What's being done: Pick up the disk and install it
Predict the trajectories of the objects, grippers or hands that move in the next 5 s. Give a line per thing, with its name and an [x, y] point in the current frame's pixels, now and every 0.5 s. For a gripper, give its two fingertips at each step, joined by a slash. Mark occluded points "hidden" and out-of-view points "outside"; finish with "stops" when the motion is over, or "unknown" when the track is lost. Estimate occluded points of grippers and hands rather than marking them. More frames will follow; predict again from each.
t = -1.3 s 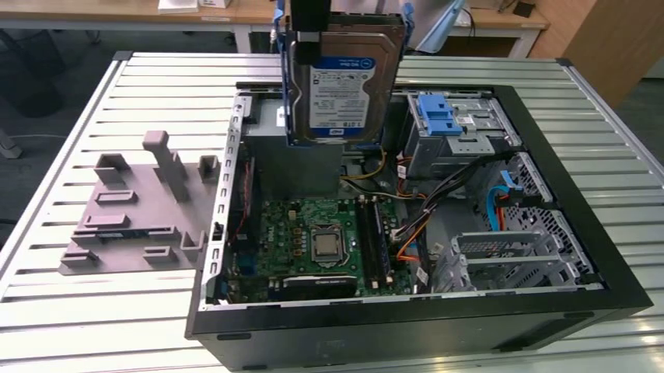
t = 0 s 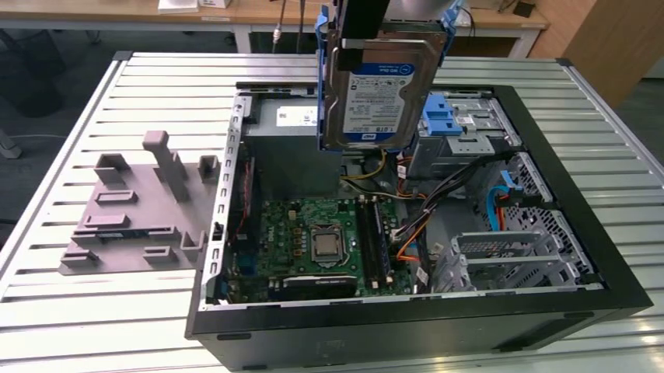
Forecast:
hard disk in blue caddy: [380, 89] [380, 91] [380, 93] [381, 96] [382, 99] [388, 104] [394, 110] [400, 116] [406, 122] [415, 129] [424, 135]
gripper: [347, 51]/[350, 68] [347, 51]/[350, 68] [347, 52]/[350, 69] [348, 56]/[351, 73] [351, 59]/[354, 77] [362, 59]/[366, 77] [365, 65]/[369, 83] [367, 76]/[372, 95] [373, 84]/[377, 104] [389, 86]/[394, 106] [394, 93]/[400, 114]

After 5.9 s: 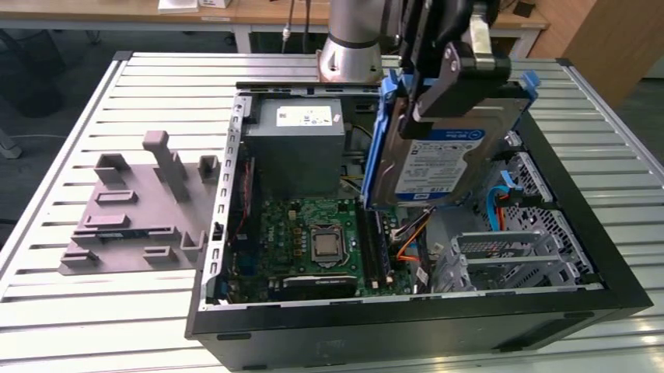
hard disk in blue caddy: [441, 147] [451, 155] [457, 164] [461, 172] [467, 177] [479, 183] [490, 189] [501, 192] [513, 194] [521, 195] [525, 195]
gripper: [407, 110]/[414, 133] [421, 118]/[429, 141] [425, 130]/[433, 154] [427, 136]/[435, 161] [432, 142]/[440, 167] [448, 147]/[457, 172] [461, 151]/[471, 177] [469, 158]/[480, 184] [482, 158]/[493, 184] [492, 159]/[503, 185] [494, 159]/[506, 185]

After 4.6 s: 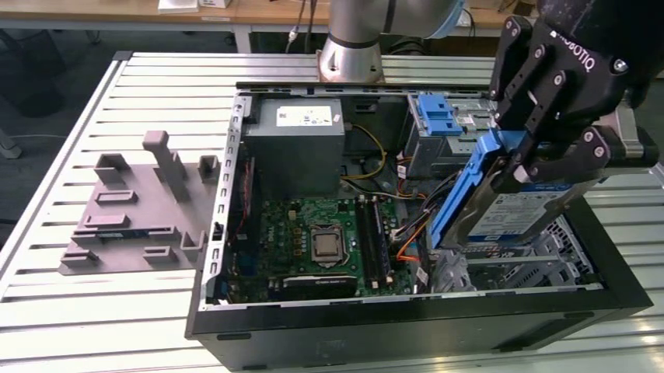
hard disk in blue caddy: [523, 195] [525, 196] [531, 196] [538, 196] [543, 195] [547, 195] [548, 196] [550, 197] [551, 200] stops
gripper: [493, 159]/[505, 185] [494, 159]/[506, 185] [500, 159]/[512, 185] [508, 159]/[521, 185] [516, 159]/[529, 185] [517, 160]/[530, 185] [518, 160]/[531, 185] [524, 162]/[537, 187] [529, 163]/[542, 188] [527, 166]/[541, 191] [527, 169]/[540, 194]

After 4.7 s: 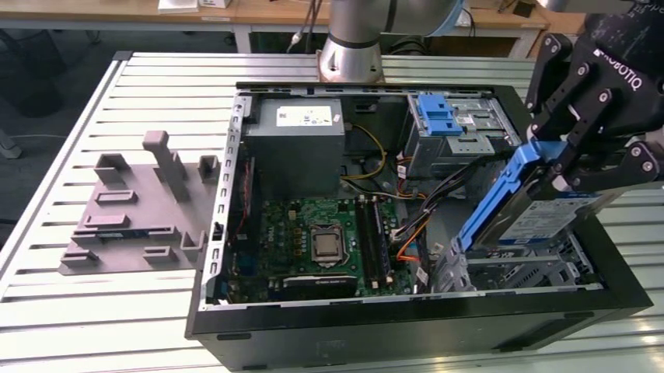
hard disk in blue caddy: [553, 203] [551, 205] [549, 208] [548, 210] [546, 212] [542, 216] [539, 219] [536, 222] stops
gripper: [527, 167]/[540, 192] [527, 170]/[540, 195] [525, 173]/[538, 198] [524, 175]/[536, 200] [522, 179]/[534, 204] [519, 182]/[532, 207] [517, 186]/[529, 211] [515, 189]/[526, 214] stops

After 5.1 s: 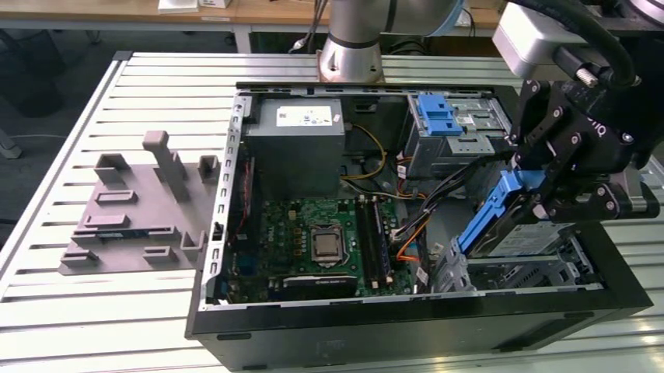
hard disk in blue caddy: [533, 225] [533, 225] [531, 227] [529, 228] [527, 230] [524, 232] [522, 234] [520, 236] [518, 238] stops
gripper: [513, 192]/[524, 216] [513, 192]/[524, 216] [512, 193]/[523, 218] [510, 196]/[521, 220] [508, 199]/[519, 223] [506, 201]/[517, 225] [504, 204]/[514, 228] [502, 207]/[512, 230] [500, 209]/[510, 233] [498, 212]/[508, 235] [497, 214]/[506, 237]

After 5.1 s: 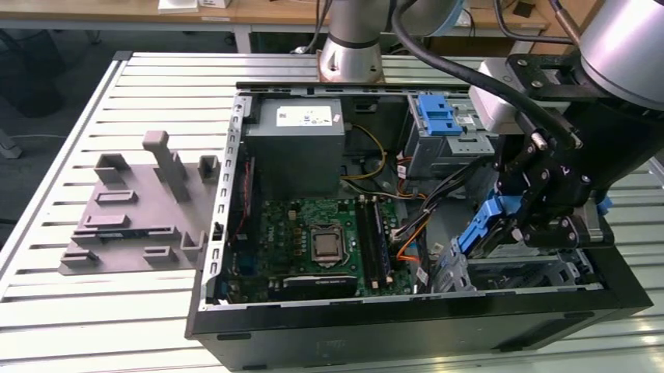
hard disk in blue caddy: [514, 241] [514, 241] [510, 245] [503, 253] [494, 264] stops
gripper: [497, 214]/[506, 237] [497, 214]/[506, 237] [497, 214]/[506, 237] [496, 210]/[508, 240] [496, 210]/[508, 240] [497, 215]/[505, 236] [500, 223]/[502, 228] stops

